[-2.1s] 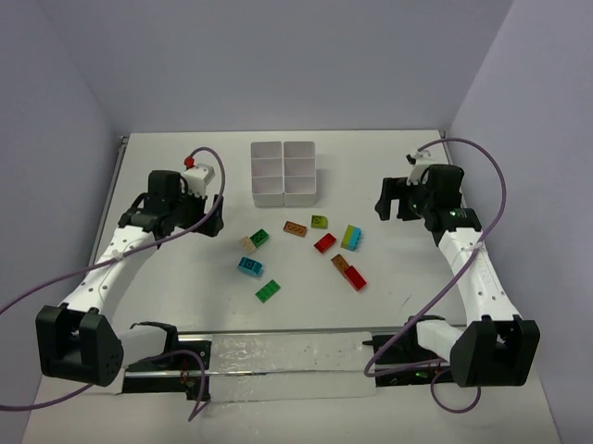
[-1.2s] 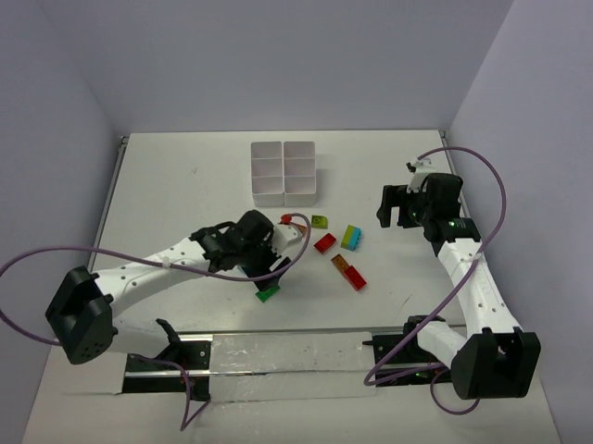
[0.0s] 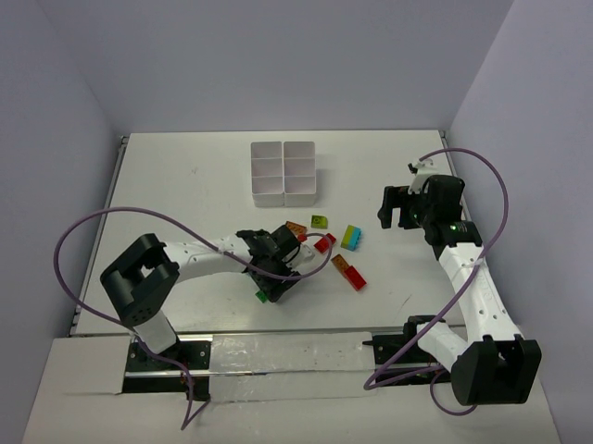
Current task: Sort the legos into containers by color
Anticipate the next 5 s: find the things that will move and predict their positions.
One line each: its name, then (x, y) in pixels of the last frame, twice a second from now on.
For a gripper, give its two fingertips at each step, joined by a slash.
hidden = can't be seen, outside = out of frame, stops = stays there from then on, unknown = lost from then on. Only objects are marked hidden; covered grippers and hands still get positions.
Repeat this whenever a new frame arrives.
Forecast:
long green brick: (268, 291) (269, 291) (268, 260) (259, 161) hidden hidden hidden hidden hidden hidden hidden
robot's left gripper: (264, 284)/(276, 300) (271, 288)/(277, 296) (274, 248)/(282, 256) (256, 154)/(267, 158) (262, 130)/(273, 132) (264, 139)/(273, 141) (261, 138)/(271, 140) (251, 142)/(271, 146) (253, 206)/(270, 222) (252, 234)/(266, 249) (258, 234)/(268, 245)

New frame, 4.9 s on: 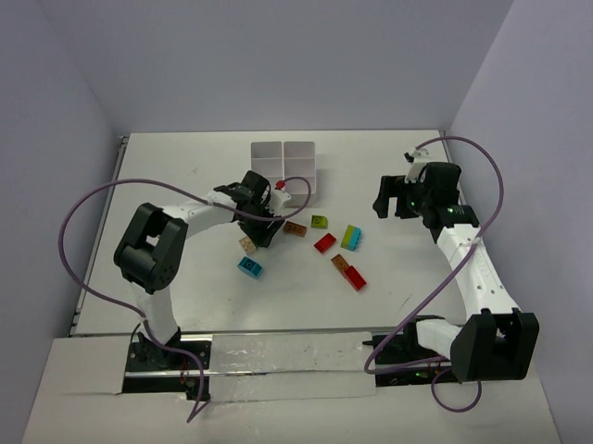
turquoise brick: (250, 267) (250, 267) (250, 267) (250, 267) (250, 267) (250, 267) (250, 267) (250, 267) (250, 267) (249, 269) (272, 207)
robot's left gripper: (257, 234)/(268, 245) (259, 224)/(266, 230) (260, 150)/(270, 153) (266, 134)/(276, 135) (264, 135)/(275, 137) (257, 138)/(278, 141) (253, 174)/(270, 194) (247, 244)/(244, 271) (256, 253)/(247, 277) (253, 266)/(247, 278) (273, 201)/(276, 211)

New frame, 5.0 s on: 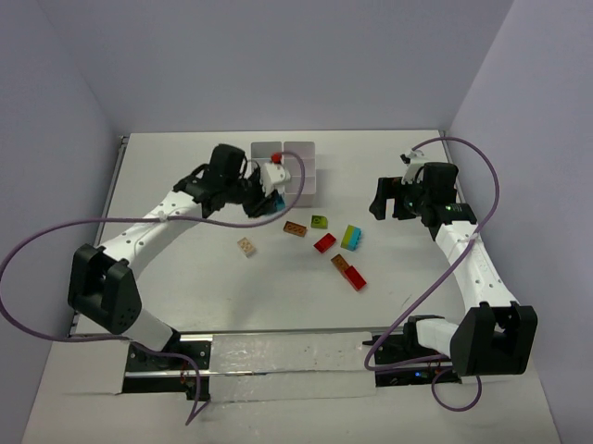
turquoise brick: (273, 203) (274, 166) hidden hidden hidden (267, 174) stops
robot's left gripper: (273, 201)/(276, 210) (276, 160)/(279, 170) (273, 161)/(273, 171) (267, 160)/(268, 170) (267, 154)/(269, 178) (261, 141)/(271, 169) (260, 174)/(271, 199) (262, 179)/(272, 203) (263, 183)/(272, 208) stops
robot's right gripper: (370, 208)/(399, 205) (370, 208)/(399, 205) (370, 208)/(399, 206) (370, 209)/(399, 206) (368, 211)/(396, 208) (341, 230)/(367, 218) (344, 251)/(361, 232) (345, 256)/(360, 235) (351, 252)/(362, 228) (356, 251)/(355, 226) (356, 253)/(354, 229)

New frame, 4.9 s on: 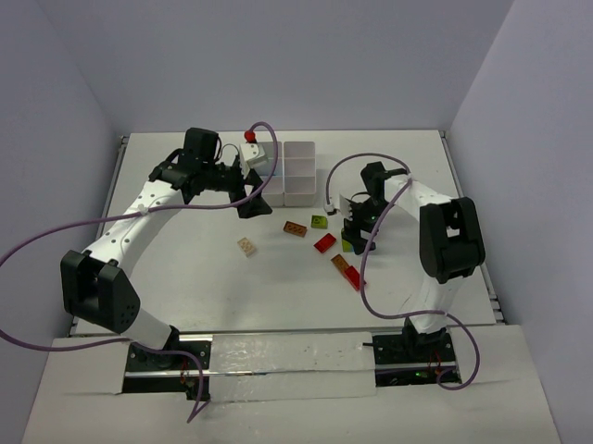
long lime brick: (347, 240) (347, 241) (347, 241) (346, 242) (337, 219) (307, 216) (301, 221) stops
robot's left gripper: (264, 185)/(272, 210) (264, 187)/(272, 212) (263, 191)/(271, 216) (263, 199)/(272, 221) (263, 207)/(276, 218) (279, 196)/(293, 200) (289, 206)/(302, 208) (297, 212)/(305, 212) stops
robot's right gripper: (356, 253)/(355, 229) (353, 252)/(351, 227) (354, 257)/(351, 232) (353, 254)/(350, 234) (342, 233)/(344, 211) (310, 231)/(316, 208) (305, 236)/(311, 213) stops

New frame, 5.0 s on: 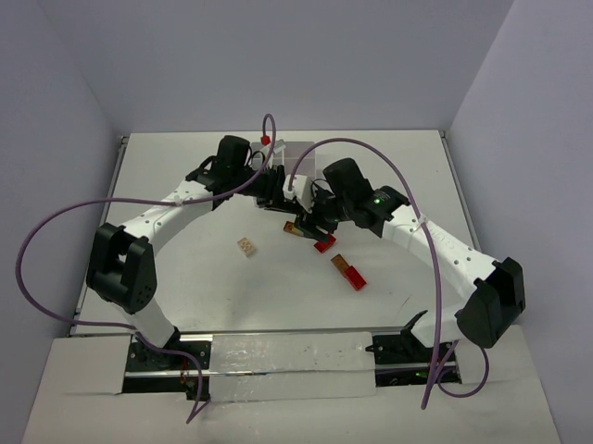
long lime brick: (298, 221) (299, 221) (302, 222) (295, 216) (293, 218) (293, 218) (281, 207) (266, 190) (247, 169) (250, 166) hidden
turquoise studded brick: hidden hidden hidden (302, 219) (300, 221) (300, 221) (300, 220) (304, 222) hidden (320, 206) (322, 202)
robot's left gripper: (299, 211)/(303, 210) (280, 194)/(280, 194) (275, 195)/(286, 195) (289, 207)/(297, 206) (293, 210)/(299, 206) (295, 210)/(299, 207) (288, 204)/(291, 201) (263, 181)/(269, 181) (242, 165)/(252, 169) (245, 163)/(256, 167) (256, 170)/(266, 174)
robot's right gripper: (303, 235)/(310, 210) (304, 235)/(310, 211) (306, 237)/(313, 213) (298, 230)/(303, 205) (297, 232)/(302, 207) (297, 232)/(303, 207) (293, 227)/(299, 201) (305, 229)/(312, 206) (305, 221)/(318, 201) (305, 213)/(321, 197) (308, 209)/(324, 195)

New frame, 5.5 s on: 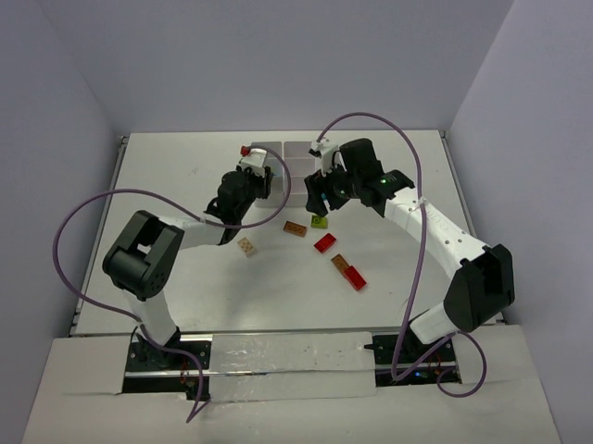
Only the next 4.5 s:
turquoise studded brick: (324, 199) (317, 186) (293, 160) hidden hidden hidden hidden hidden (265, 173) (265, 173)
robot's left gripper: (262, 169)/(272, 173) (252, 171)/(277, 178) (175, 134)/(206, 130) (164, 154)/(193, 147) (166, 161)/(194, 152) (165, 163)/(193, 153) (164, 163)/(192, 153) (164, 165)/(192, 155) (167, 166)/(197, 160) (188, 169)/(215, 174)
robot's right gripper: (308, 207)/(325, 194) (302, 194)/(321, 184) (284, 164)/(307, 158) (271, 167)/(294, 163) (268, 171)/(291, 166) (263, 171)/(285, 167) (260, 172)/(282, 167) (254, 171)/(283, 166) (271, 179)/(301, 168) (309, 232)/(328, 213)

